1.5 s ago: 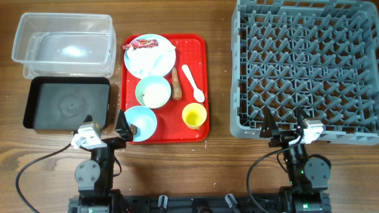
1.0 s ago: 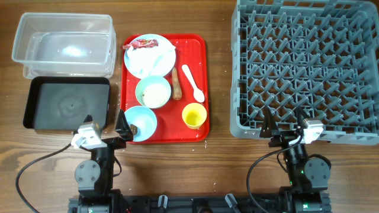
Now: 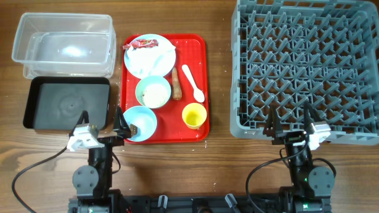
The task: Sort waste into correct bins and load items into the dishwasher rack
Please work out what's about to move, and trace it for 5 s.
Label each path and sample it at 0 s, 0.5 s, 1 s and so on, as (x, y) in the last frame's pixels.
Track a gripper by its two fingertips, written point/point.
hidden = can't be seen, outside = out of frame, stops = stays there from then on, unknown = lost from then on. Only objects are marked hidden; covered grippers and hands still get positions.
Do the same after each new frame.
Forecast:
crumpled white napkin: (148, 59) (148, 59) (148, 59) (147, 60) (144, 60) (139, 42) (96, 32) (76, 50) stops
red wrapper: (141, 44) (141, 44) (141, 44) hidden hidden (121, 46) (121, 46) (121, 46) (121, 46) hidden hidden
robot's left gripper: (86, 111)/(117, 106) (82, 74)/(117, 72) (122, 23)/(150, 26) (144, 47)/(165, 58) (148, 49)/(161, 56) (150, 41)/(150, 41) outside (74, 16)/(103, 13) (124, 24)/(145, 27) (121, 28)/(136, 28) (125, 35)/(135, 35)
robot's right gripper: (273, 105)/(305, 101) (277, 68)/(316, 60) (254, 58)/(282, 56) (252, 63)/(279, 63) (251, 63)/(278, 64) (252, 63)/(279, 64) stops

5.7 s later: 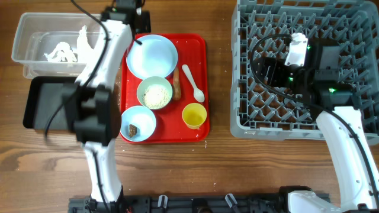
yellow cup: (194, 115) (194, 115) (194, 115) (194, 115) (197, 112) (198, 76) (200, 56) (202, 57) (202, 57) (233, 42) (266, 58)
robot's left gripper: (137, 22)/(137, 22) (60, 19)/(81, 11) (122, 45)/(149, 40) (170, 108)/(192, 111) (184, 110)/(184, 110) (194, 65)/(194, 65) (196, 62)/(196, 62) (197, 63)/(197, 63) (197, 64)/(197, 61) (197, 64)/(197, 61) (177, 78)/(181, 75)
robot's right gripper: (252, 64)/(279, 66) (253, 63)/(280, 65) (252, 63)/(280, 65) (252, 63)/(280, 65) (253, 63)/(279, 66) (223, 66)/(239, 56) (212, 64)/(214, 47) (206, 68)/(205, 54) (204, 67)/(204, 55) (238, 51)/(238, 41) (267, 48)/(280, 51)

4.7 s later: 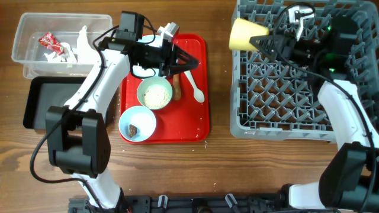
yellow cup: (249, 35) (278, 73) (272, 108) (268, 115) stops
green bowl: (155, 93) (155, 93) (155, 93) (155, 93) (155, 93) (153, 96) (156, 79) (103, 75) (67, 76) (54, 76) (48, 69)
white rice: (156, 96) (156, 96) (156, 96) (156, 96) (156, 96) (154, 100) (157, 84) (101, 80) (63, 93) (57, 104) (61, 105)
robot's left gripper: (196, 65)/(197, 62) (165, 80)/(170, 78) (159, 80)/(164, 78) (157, 82)/(165, 80) (159, 90)/(172, 88) (169, 103)/(171, 104) (175, 82)/(175, 82) (117, 64)/(117, 64) (59, 67)/(59, 67) (46, 65)/(46, 65) (34, 59)/(34, 59)
robot's right gripper: (251, 40)/(254, 36) (277, 74)/(293, 79) (273, 105)/(291, 111) (263, 106)/(287, 113) (240, 45)/(264, 48) stops

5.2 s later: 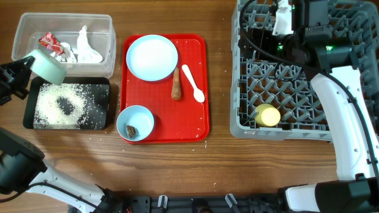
green bowl: (47, 66) (81, 59) (135, 63) (148, 75) (140, 89) (137, 90) hidden (137, 89) stops
light blue bowl: (135, 123) (135, 123) (135, 123) (135, 123) (135, 124) (135, 124) (135, 124) (134, 115) (119, 95) (80, 84) (69, 77)
brown food scrap: (131, 131) (131, 131) (131, 131) (131, 131) (131, 132) (131, 132) (131, 132) (129, 123) (115, 102) (81, 94) (65, 94)
robot's left gripper: (33, 58)/(33, 58) (59, 52)/(59, 52) (149, 61)/(149, 61) (163, 79)/(163, 79) (154, 93)/(158, 94) (147, 96)/(162, 96) (148, 123)/(160, 122) (149, 127)/(149, 127) (121, 84)/(121, 84) (64, 71)/(64, 71) (58, 66)/(58, 66)

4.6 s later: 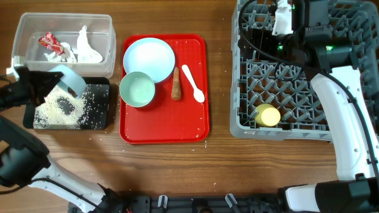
light blue bowl: (69, 80) (69, 76) (96, 70) (159, 94) (173, 115) stops
brown food scrap: (72, 92) (62, 95) (56, 98) (56, 98) (56, 98) (56, 98) (56, 98) (56, 98) (56, 98) hidden (56, 97)
carrot: (176, 85) (176, 85) (176, 85) hidden (176, 85) (176, 85) (177, 82) (118, 83) (63, 98) (69, 115) (69, 115)
robot's left gripper: (63, 74)/(63, 74) (58, 67)/(58, 67) (84, 57)/(84, 57) (191, 99)/(191, 99) (178, 111)/(198, 117) (170, 79)/(185, 79) (177, 86)/(180, 86) (143, 60)/(147, 59) (65, 109)/(68, 104) (69, 80)/(82, 69) (164, 85)/(180, 85)

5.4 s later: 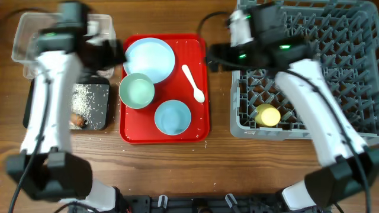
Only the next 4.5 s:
green bowl: (137, 91) (137, 91) (137, 91) (137, 91) (137, 91) (137, 91) (137, 91) (137, 91) (141, 89) (218, 36)
light blue bowl: (172, 117) (172, 117) (179, 110) (242, 12) hidden hidden hidden (250, 32) stops
robot's left gripper: (96, 71)/(124, 58) (57, 79)/(83, 59) stops
robot's right gripper: (202, 62)/(226, 59) (181, 112)/(195, 109) (196, 107)/(196, 107) outside (284, 1)/(285, 1) (258, 24)/(280, 12) (228, 28)/(255, 15) (148, 82)/(167, 76) (158, 84)/(159, 83) (211, 34)/(211, 34)

